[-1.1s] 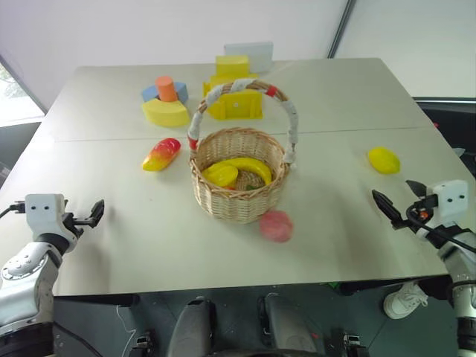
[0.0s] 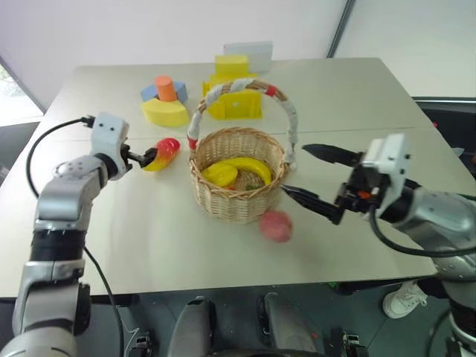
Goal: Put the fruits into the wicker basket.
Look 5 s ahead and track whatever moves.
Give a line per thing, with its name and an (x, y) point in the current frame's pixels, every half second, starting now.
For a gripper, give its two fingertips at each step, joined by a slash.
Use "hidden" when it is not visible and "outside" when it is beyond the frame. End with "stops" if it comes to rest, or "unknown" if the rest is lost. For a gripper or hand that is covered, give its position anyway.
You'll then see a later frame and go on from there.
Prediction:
red and yellow mango: (161, 154) (157, 151) (123, 145) (218, 141) (250, 187) stops
pink peach: (276, 226) (276, 226) (276, 226) (276, 226) (276, 226) (276, 226) (278, 224) (283, 207) (262, 177) (253, 166) (250, 166)
left gripper: (156, 148)/(126, 139) (174, 156)/(148, 143) (138, 152)/(113, 144) (231, 155)/(209, 134) (257, 176)/(240, 144) (230, 221)/(221, 181) (231, 238)/(224, 196) (224, 225)/(212, 187) (228, 221)/(213, 185) (236, 219)/(221, 181) (255, 216)/(239, 177)
right gripper: (280, 186)/(302, 147) (243, 195)/(259, 150) (245, 194)/(263, 150) (254, 178)/(271, 137) (280, 206)/(297, 171) (265, 232)/(280, 201) (268, 233)/(279, 206) (274, 216)/(283, 189) (248, 185)/(262, 149) (296, 191)/(316, 156) (360, 165)/(388, 151)

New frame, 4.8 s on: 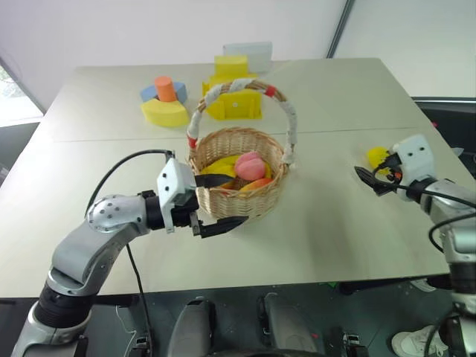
red and yellow mango: (249, 189) (249, 189) (249, 189) (252, 189) (253, 189) (265, 185) (269, 183) (275, 180) (281, 176) hidden hidden
pink peach: (250, 166) (250, 166) (250, 166) (253, 167) (254, 167) (259, 165) (260, 164) (266, 160) (273, 156) (365, 144) (401, 143)
yellow lemon: (384, 160) (384, 160) (341, 172) (265, 157) (234, 172) (244, 177) (247, 177) (252, 172) (259, 167) (344, 143) (379, 137)
wicker basket: (241, 164) (241, 164) (241, 164) (241, 164) (241, 164) (250, 161) (252, 161) (260, 156) (269, 150) (359, 132) (394, 129)
yellow banana: (242, 167) (242, 167) (242, 167) (242, 167) (241, 164) (242, 160) (242, 159) (248, 155) (255, 149) (348, 133) (383, 131)
yellow starfruit: (222, 176) (222, 176) (222, 176) (222, 176) (221, 174) (228, 175) (230, 176) (235, 170) (243, 163) (331, 138) (367, 133)
left gripper: (249, 216)/(234, 178) (263, 216)/(247, 177) (234, 208)/(217, 173) (220, 203)/(203, 169) (222, 203)/(203, 170) (230, 203)/(212, 168) (233, 206)/(215, 171) (240, 205)/(222, 169) (250, 203)/(231, 166) (261, 198)/(242, 163) (253, 193)/(233, 162)
right gripper: (355, 167)/(387, 151) (369, 164)/(390, 151) (329, 180)/(345, 160) (256, 168)/(271, 145) (248, 190)/(264, 153) (259, 164)/(281, 139) (278, 175)/(299, 148) (293, 163)/(311, 144) (306, 141)/(322, 134) (394, 141)/(408, 129) (425, 134)/(456, 130)

